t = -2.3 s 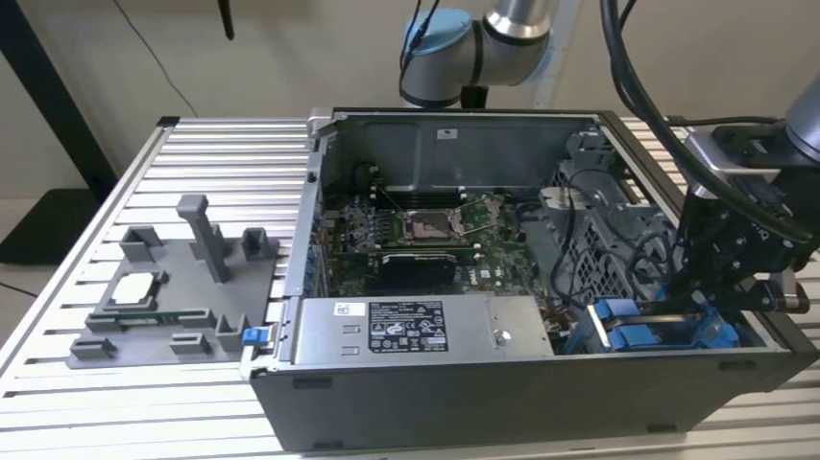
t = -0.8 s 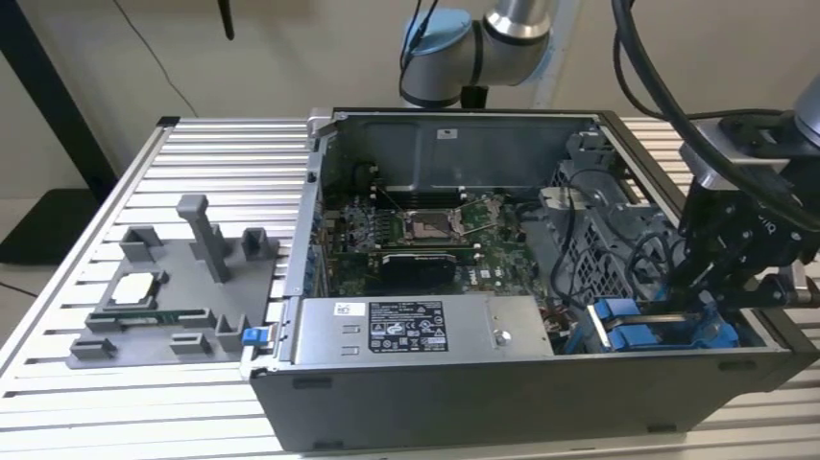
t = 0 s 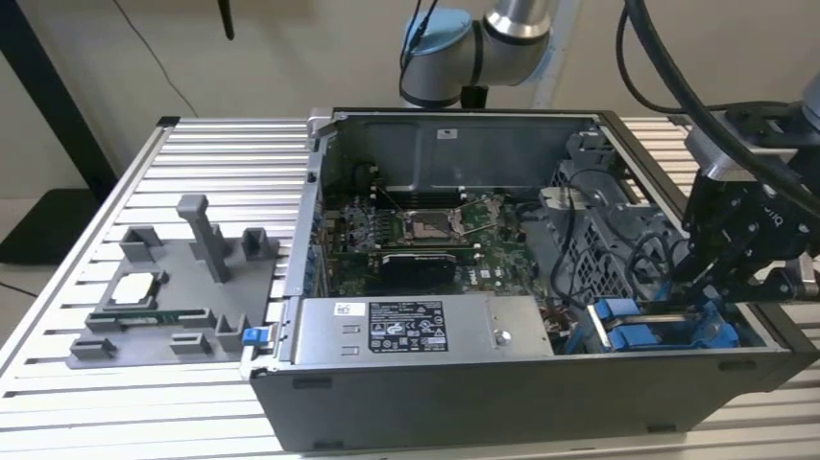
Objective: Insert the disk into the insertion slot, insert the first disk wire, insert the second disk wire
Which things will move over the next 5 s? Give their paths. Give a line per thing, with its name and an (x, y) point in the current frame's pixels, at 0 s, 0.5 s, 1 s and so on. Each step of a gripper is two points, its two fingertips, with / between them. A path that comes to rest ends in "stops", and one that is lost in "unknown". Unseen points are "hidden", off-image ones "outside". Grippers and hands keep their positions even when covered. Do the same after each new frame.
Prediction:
gripper: (676, 245)/(720, 325) (676, 245)/(720, 325) (679, 241)/(724, 321) (683, 234)/(730, 315) (681, 230)/(727, 310) (682, 220)/(729, 298) (684, 215)/(732, 292) stops

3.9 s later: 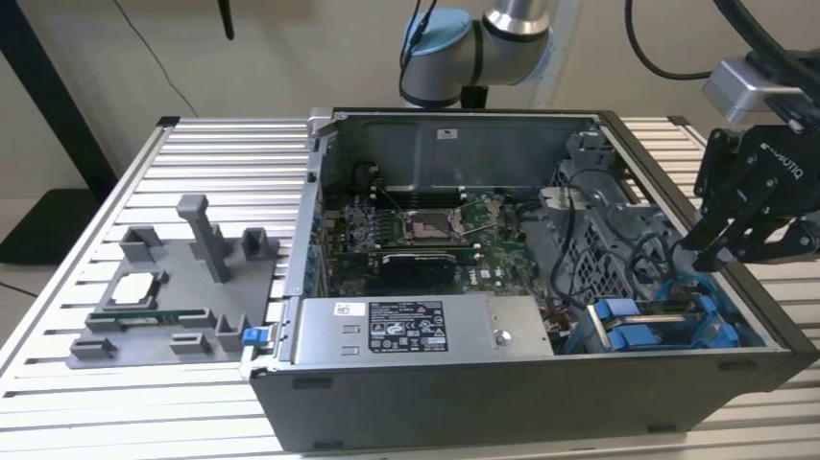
gripper: (687, 213)/(735, 288) (687, 213)/(735, 288) (688, 212)/(736, 288) (688, 210)/(736, 285) (694, 209)/(742, 283) (699, 212)/(748, 285) (698, 212)/(748, 286) (705, 247)/(705, 247) stops

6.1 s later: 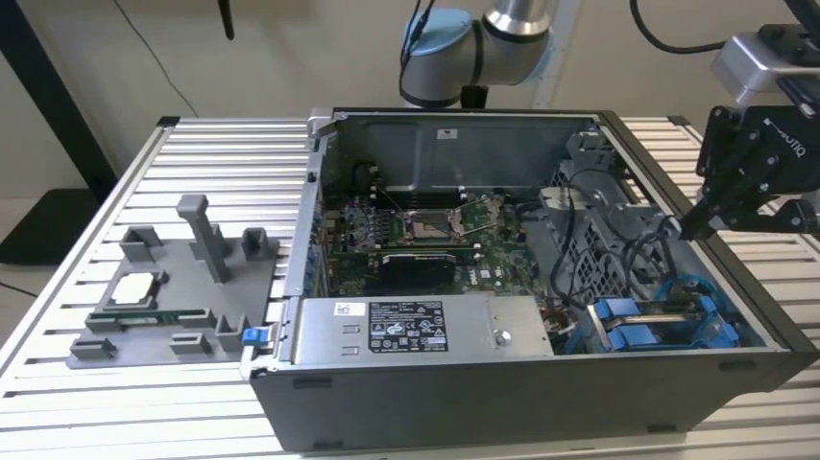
gripper: (695, 231)/(695, 231) (690, 225)/(690, 225) (682, 222)/(682, 222) (671, 224)/(671, 224) (663, 228)/(663, 228) (658, 234)/(658, 234) (656, 237)/(656, 237) (656, 237)/(656, 237) (655, 238)/(655, 238) (653, 241)/(653, 241) (650, 248)/(650, 248)

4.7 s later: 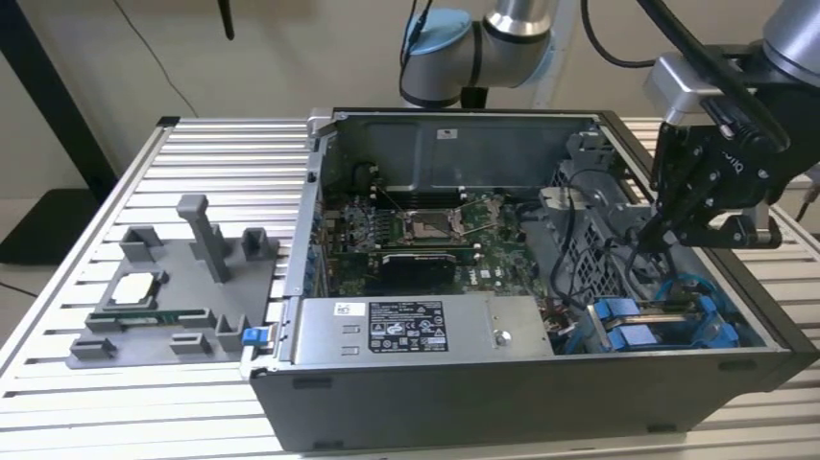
gripper: (652, 243)/(652, 243) (649, 251)/(649, 251) (653, 260)/(653, 260) (655, 267)/(655, 267) (660, 276)/(660, 276) (665, 280)/(665, 280) (666, 285)/(666, 285) (666, 287)/(666, 287) stops

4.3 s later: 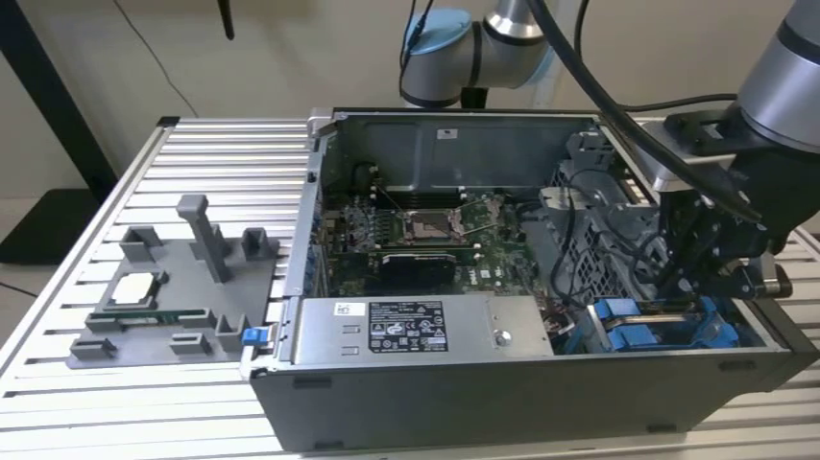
gripper: (669, 290)/(669, 290) (670, 291)/(670, 291) (669, 293)/(669, 293) (668, 295)/(668, 295) (667, 295)/(667, 295) (665, 297)/(665, 297) (664, 299)/(664, 299) (662, 301)/(662, 301) (649, 263)/(688, 331) (650, 252)/(696, 332) (660, 236)/(711, 316)

